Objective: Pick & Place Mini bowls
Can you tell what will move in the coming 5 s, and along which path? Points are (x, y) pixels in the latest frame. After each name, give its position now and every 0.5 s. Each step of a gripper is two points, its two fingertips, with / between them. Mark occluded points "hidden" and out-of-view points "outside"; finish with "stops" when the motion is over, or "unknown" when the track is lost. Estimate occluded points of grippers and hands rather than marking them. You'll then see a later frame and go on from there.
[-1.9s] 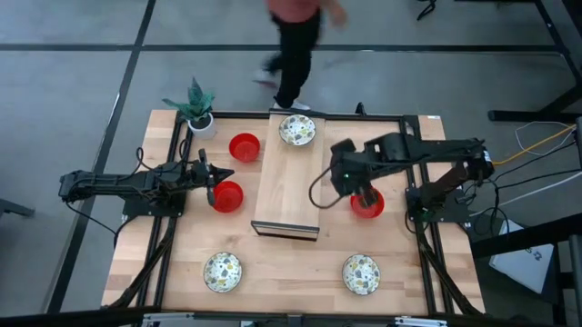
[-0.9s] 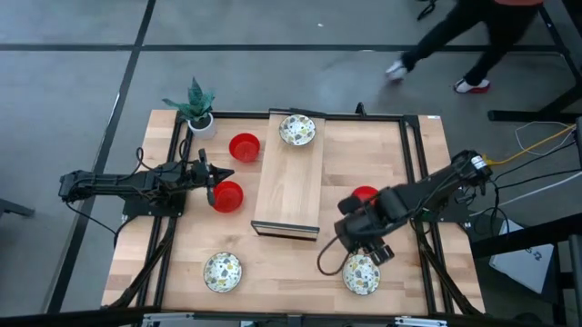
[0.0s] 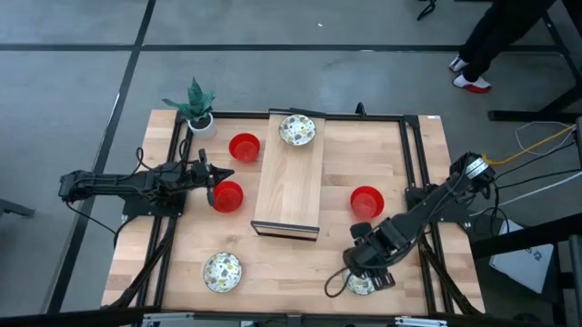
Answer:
floral patterned mini bowl: (361, 274) (361, 274) (361, 274) (361, 274) (361, 274) (360, 273) (357, 268) (354, 267) (350, 267) (350, 259) (349, 248)
robot's right gripper: (364, 273)/(359, 260) (370, 293)/(363, 280) (369, 299)/(362, 286) (369, 301)/(362, 288) (365, 298)/(359, 285) (363, 296)/(357, 283) (360, 291)/(358, 286) (357, 289)/(356, 288) (353, 287)/(352, 286) (353, 277)/(352, 276) (353, 268)/(353, 268)

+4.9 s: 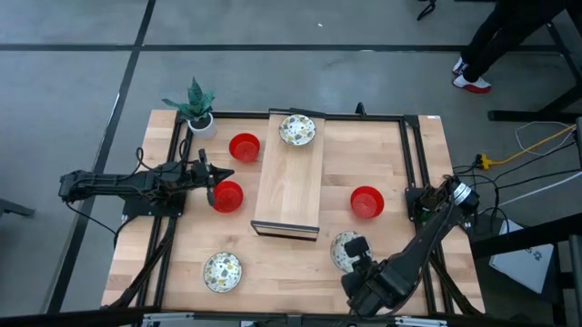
floral patterned mini bowl: (351, 252) (340, 234) (330, 217) (320, 197) (312, 164) (304, 138) (301, 121) (300, 112) (299, 115) (299, 120) (299, 124)
robot's right gripper: (354, 270)/(353, 269) (350, 260)/(349, 259) (339, 246)/(339, 245) (324, 211)/(323, 210) (316, 175)/(316, 174) (311, 153)/(311, 152) (308, 137)/(308, 136) (306, 124)/(306, 123) (304, 128)/(303, 127) (308, 130)/(307, 129) (307, 138)/(307, 137)

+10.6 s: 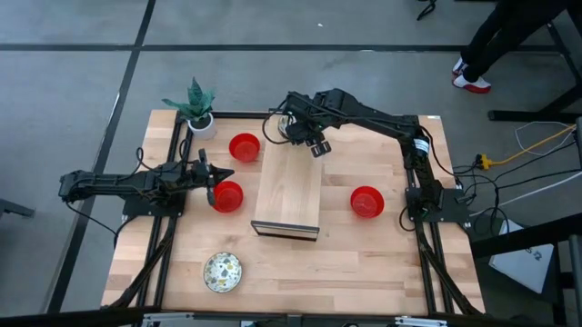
robot's right gripper: (306, 135)/(302, 125) (306, 136)/(302, 126) (306, 138)/(301, 127) (308, 138)/(304, 128) (316, 137)/(315, 132) (317, 131)/(317, 130) (311, 113)/(311, 113) (299, 106)/(299, 106) (303, 108)/(303, 108) (311, 109)/(311, 109) (312, 109)/(312, 109)

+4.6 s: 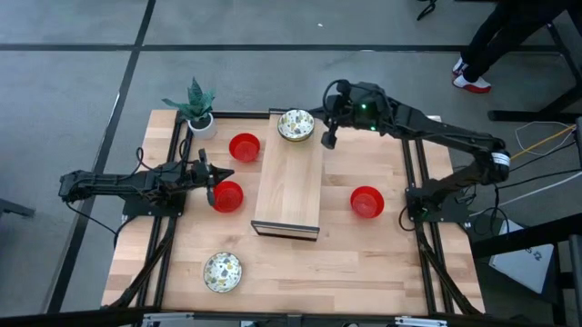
robot's right gripper: (312, 109)/(312, 109) (312, 110)/(312, 110) (312, 118)/(312, 118) (309, 122)/(309, 122) (309, 124)/(309, 124) (306, 127)/(306, 127) (305, 131)/(305, 131) (303, 127)/(303, 127) (299, 122)/(299, 122) (294, 137)/(294, 137) (292, 122)/(292, 122)

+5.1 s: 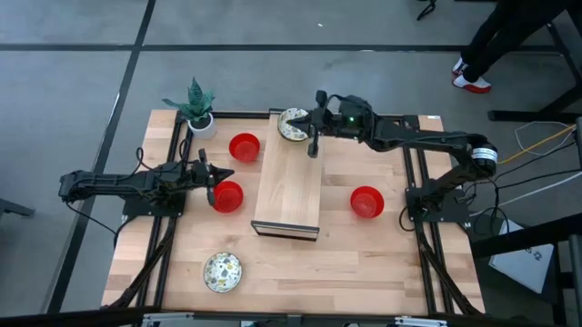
robot's right gripper: (290, 119)/(290, 118) (275, 106)/(275, 106) (275, 108)/(275, 108) (276, 110)/(276, 110) (278, 102)/(278, 102) (282, 101)/(282, 101) (280, 98)/(280, 98) (272, 111)/(272, 111) (285, 131)/(285, 131) (311, 152)/(311, 152) (340, 179)/(340, 179)

